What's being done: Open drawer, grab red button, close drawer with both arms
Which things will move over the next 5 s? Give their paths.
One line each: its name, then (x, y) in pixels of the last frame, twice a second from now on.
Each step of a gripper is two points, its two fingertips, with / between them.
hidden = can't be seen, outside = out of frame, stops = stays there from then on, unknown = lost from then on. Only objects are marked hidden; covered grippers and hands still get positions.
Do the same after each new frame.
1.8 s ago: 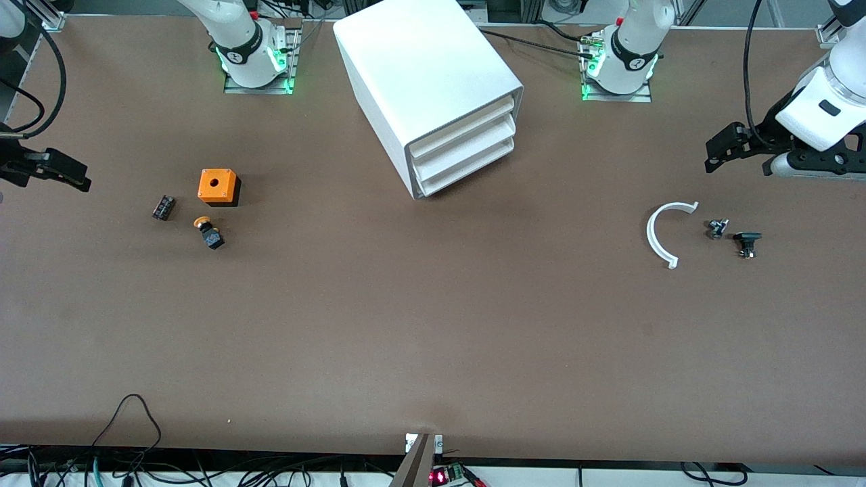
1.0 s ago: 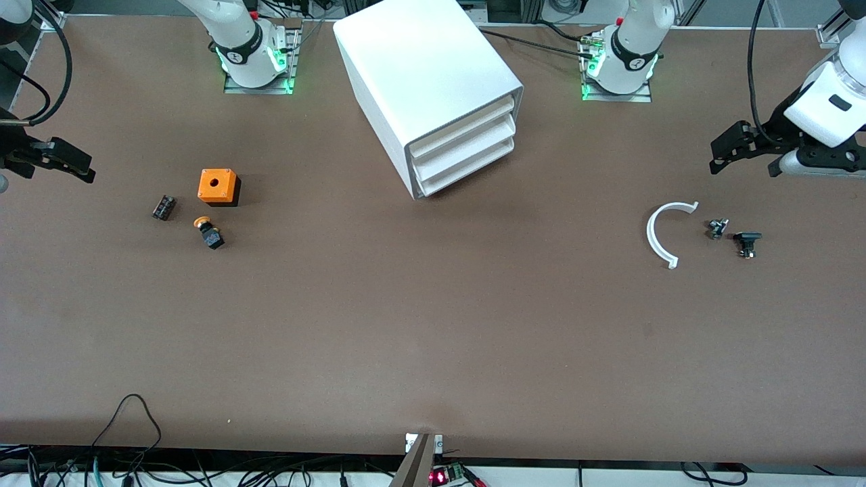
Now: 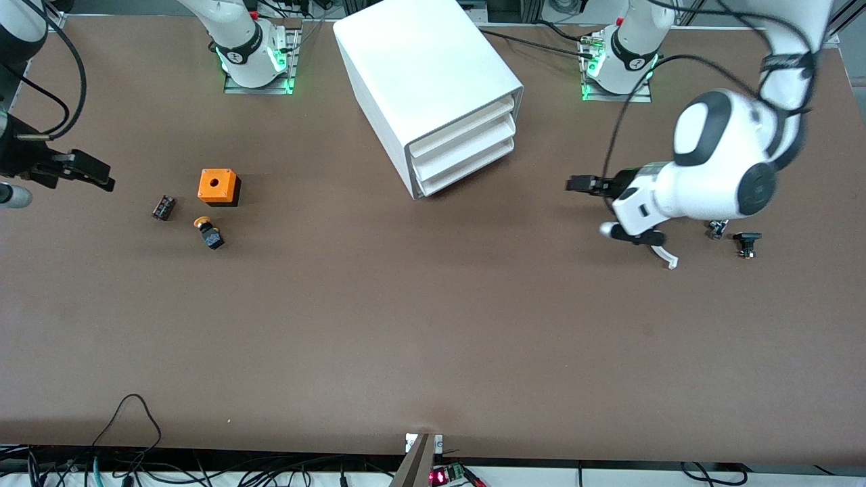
white drawer: (437, 110) (437, 110) (437, 110) (462, 145) (483, 175) (487, 181) stops
red push button: hidden hidden hidden (470, 164) (483, 182) (487, 189) stops
robot's left gripper: (567, 186)/(601, 192) (483, 155)/(508, 162) (471, 137)/(485, 142) (488, 170)/(497, 173) (524, 207)/(531, 209) (569, 228)/(596, 236) (671, 203)/(715, 217) (747, 166)/(804, 176) stops
robot's right gripper: (59, 184)/(111, 187) (96, 202)/(146, 201) (145, 209)/(195, 203) (169, 212)/(217, 203) (176, 216)/(224, 207) (217, 216)/(264, 203) (302, 215)/(344, 191) (399, 213)/(429, 178) (474, 201)/(483, 160) (486, 207)/(483, 169) (486, 207)/(480, 170)

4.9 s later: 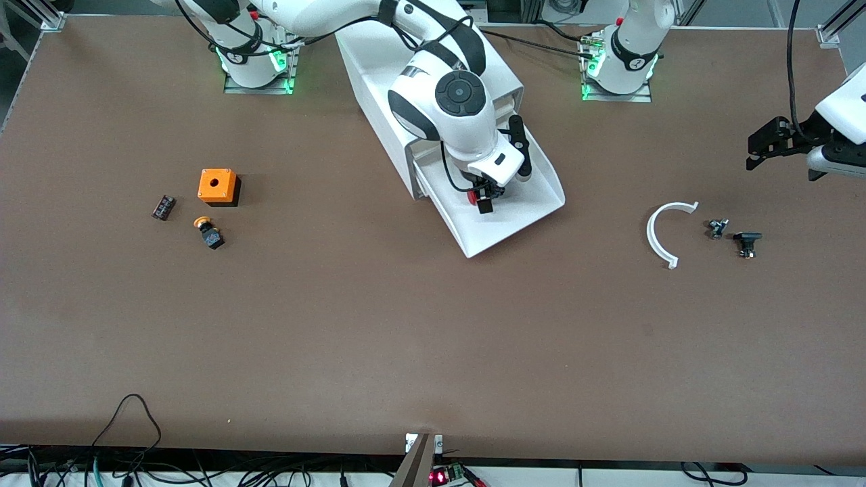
white drawer: (487, 181) (487, 181) (487, 181) (487, 181) (487, 181) (487, 181) (487, 181) (487, 181) (480, 171) (453, 131) (437, 110)
red push button: (486, 191) (486, 190) (486, 190) (487, 189) (486, 191) (401, 240) (327, 261) (287, 246) (273, 234) stops
robot's left gripper: (750, 166)/(807, 176) (750, 166)/(807, 176) (750, 166)/(807, 176) (750, 166)/(807, 176) (743, 173)/(800, 184) (706, 208)/(757, 216) (597, 246)/(639, 244) (545, 252)/(582, 246) (512, 236)/(548, 232) (480, 185)/(515, 188) (469, 161)/(505, 167)
robot's right gripper: (486, 207)/(480, 170) (486, 206)/(480, 171) (485, 204)/(479, 174) (488, 195)/(485, 181) (491, 199)/(489, 184) (394, 258)/(404, 241) (280, 276)/(297, 267) (247, 261)/(263, 255) (262, 243)/(277, 239) (258, 238)/(283, 237) (218, 234)/(259, 235)

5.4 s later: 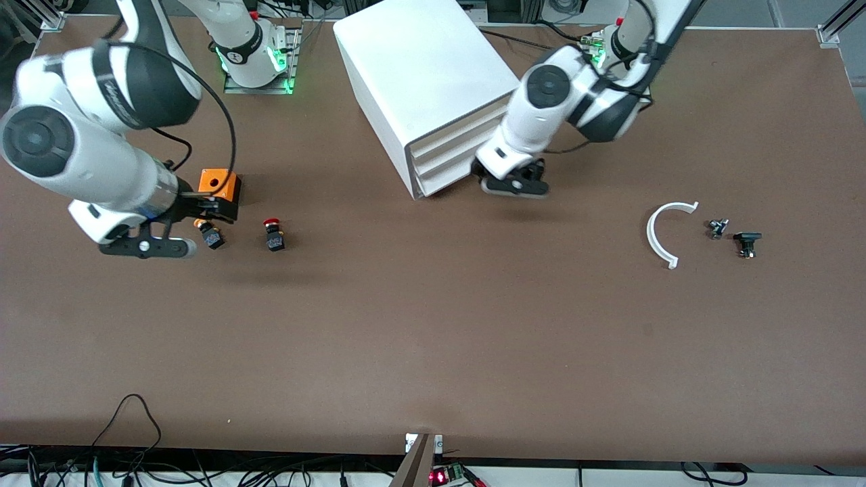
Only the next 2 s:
robot's left gripper: (482, 181)/(519, 184) (593, 220)/(639, 225) (713, 158)/(770, 170) (742, 142)/(800, 157) (739, 142)/(797, 155)
robot's right gripper: (181, 217)/(229, 219) (104, 203)/(157, 212) (49, 191)/(104, 201) (20, 173)/(75, 181) (29, 150)/(83, 157)

